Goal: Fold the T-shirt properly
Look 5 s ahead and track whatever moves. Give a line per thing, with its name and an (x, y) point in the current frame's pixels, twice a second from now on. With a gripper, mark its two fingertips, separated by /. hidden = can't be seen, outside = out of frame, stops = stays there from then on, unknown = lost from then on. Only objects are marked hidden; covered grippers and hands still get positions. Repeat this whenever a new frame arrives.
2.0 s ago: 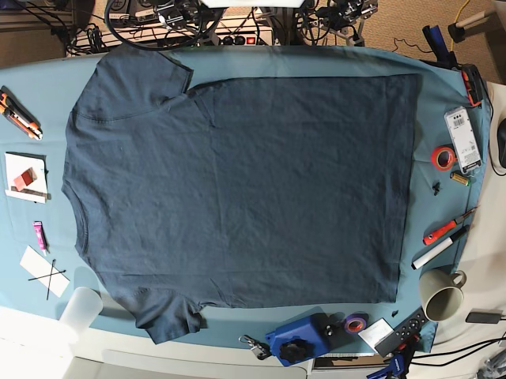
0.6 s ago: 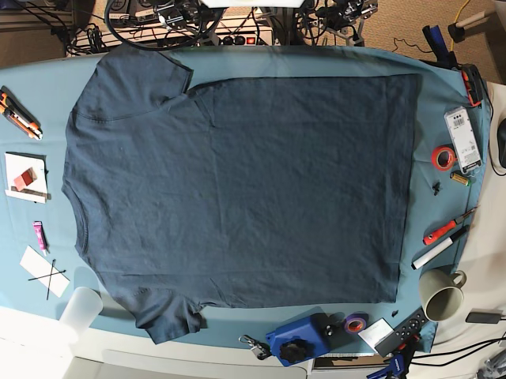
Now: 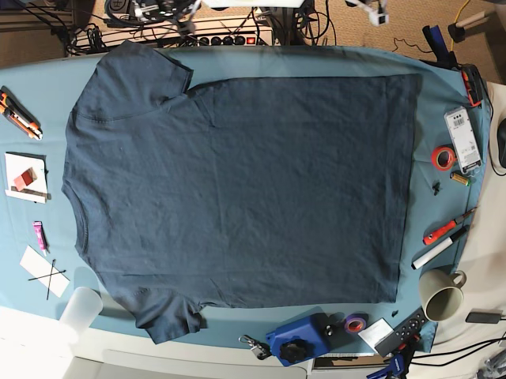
robot's left gripper: (351, 6)/(350, 6) (381, 3)/(380, 3) (403, 5)/(402, 5) (405, 18)/(405, 18) (406, 19)/(405, 19) (406, 20)/(405, 20) (406, 26)/(405, 26) (403, 67)/(391, 68) (436, 90)/(417, 91) (432, 92)/(414, 94) (407, 91)/(393, 95)
robot's right gripper: outside outside outside (72, 41)/(72, 41) (61, 62)/(39, 68) (80, 67)/(65, 67) (118, 72)/(105, 71) (129, 65)/(117, 64) stops

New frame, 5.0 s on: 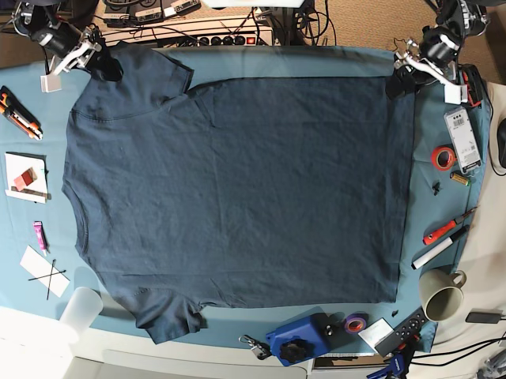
dark blue T-shirt: (233, 189) (232, 188) (228, 161) (229, 152) (227, 162) (226, 182) (226, 191) (225, 196) stops
robot's left gripper: (407, 91)/(393, 95) (392, 91)/(391, 91) (395, 63)/(394, 63) (416, 61)/(415, 61) (423, 101)/(422, 101) (417, 138)/(416, 138) (402, 166)/(401, 166) (399, 192)/(398, 192) (393, 211)/(392, 211) (409, 208)/(390, 210) (417, 198)/(397, 198)
robot's right gripper: (129, 65)/(118, 65) (121, 63)/(120, 63) (101, 33)/(100, 33) (85, 45)/(84, 45) (85, 80)/(85, 80) (94, 120)/(94, 120) (99, 161)/(99, 161) (105, 186)/(105, 186) (100, 193)/(99, 193) (99, 201)/(89, 200) (50, 193)/(40, 190)

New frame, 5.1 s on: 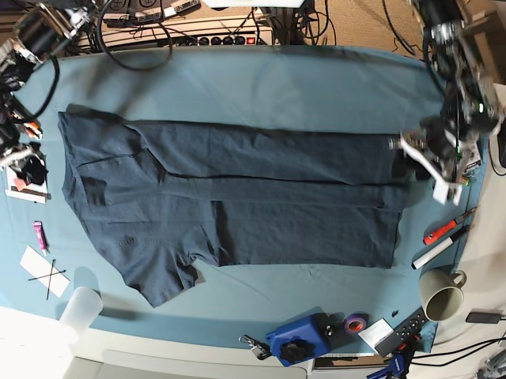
dark blue T-shirt: (224, 199) (224, 199) (224, 199) (224, 199) (224, 199) (224, 198) (223, 191) (223, 169) (226, 148) stops
small gold and green battery: (460, 179) (460, 179) (460, 179) (460, 179) (460, 179) (459, 181) (456, 185) (455, 188) stops
robot's left gripper: (417, 185)/(396, 183) (407, 128)/(384, 122) (406, 130)/(382, 125) (409, 147)/(387, 145) (413, 155)/(394, 158) (385, 152)/(381, 153) (385, 133)/(382, 133) (398, 99)/(396, 99) (402, 92)/(400, 92) (422, 86)/(405, 84) (419, 140)/(400, 136)
robot's right gripper: (48, 181)/(38, 178) (56, 140)/(42, 137) (76, 130)/(67, 124) (89, 140)/(80, 135) (89, 140)/(80, 134) (87, 135)/(86, 134) (80, 135)/(79, 134) (71, 107)/(70, 106) (73, 89)/(72, 89) (44, 112)/(40, 110) (17, 156)/(11, 154)

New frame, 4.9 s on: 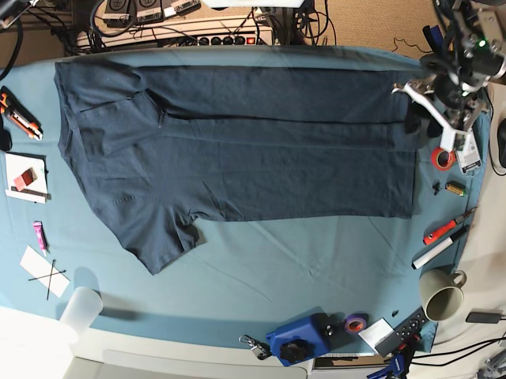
dark blue T-shirt: (227, 148) (227, 148) (227, 148) (229, 147) (232, 145) stops
robot's left gripper: (428, 136)/(409, 133) (409, 156)/(389, 152) (409, 156)/(389, 152) (409, 156)/(389, 152) (409, 156)/(389, 152) (409, 154)/(389, 150) (409, 155)/(389, 151) (414, 157)/(394, 153) (415, 182)/(396, 179) (415, 211)/(399, 210) (400, 207)/(400, 207)
robot's right gripper: (16, 142)/(11, 140) (52, 207)/(36, 208) (112, 208)/(97, 207) (120, 187)/(119, 187) (118, 152)/(117, 152) (116, 152)/(104, 156) (87, 202)/(76, 202) (128, 198)/(118, 196) (139, 199)/(129, 197) (139, 198)/(129, 196) (134, 195)/(134, 195)

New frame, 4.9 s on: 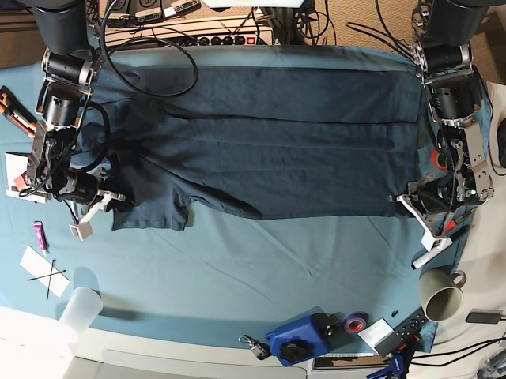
dark blue T-shirt: (236, 142) (234, 145) (230, 143) (228, 128) (230, 117) (232, 110) (233, 110) (233, 110) (234, 109) (231, 109) (209, 110)
robot's left gripper: (401, 208)/(397, 208) (390, 209)/(389, 209) (396, 203)/(395, 203) (415, 181)/(415, 181) (411, 154)/(410, 154) (410, 136)/(409, 135) (421, 137)/(398, 130) (419, 127)/(395, 124) (390, 118)/(387, 118) (411, 132)/(408, 131) (338, 127)/(335, 125)
robot's right gripper: (135, 195)/(133, 195) (128, 226)/(127, 226) (112, 235)/(111, 235) (102, 202)/(101, 202) (99, 150)/(98, 151) (100, 111)/(99, 111) (115, 103)/(107, 105) stops

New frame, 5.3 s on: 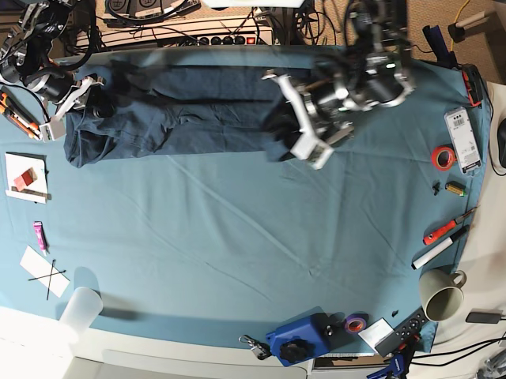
dark blue T-shirt: (196, 111) (186, 111) (183, 111) (182, 111) (182, 111) (182, 111) (182, 111) (182, 111) (166, 116) (145, 128) (136, 137)
robot's left gripper: (274, 134)/(270, 132) (209, 130)/(206, 127) (217, 140)/(195, 124) (243, 138)/(223, 126) (246, 123)/(226, 111) (242, 119)/(222, 107) (240, 119)/(220, 107) (240, 119)/(220, 107) (235, 116)/(216, 105) (269, 128)/(255, 123) (308, 132)/(307, 132)
robot's right gripper: (114, 106)/(106, 108) (114, 106)/(106, 108) (114, 109)/(105, 112) (84, 123)/(76, 125) (50, 126)/(41, 127) (59, 118)/(38, 120) (80, 107)/(68, 102) (102, 113)/(92, 109) (103, 126)/(102, 125) (53, 151)/(51, 151) (72, 168)/(70, 169)

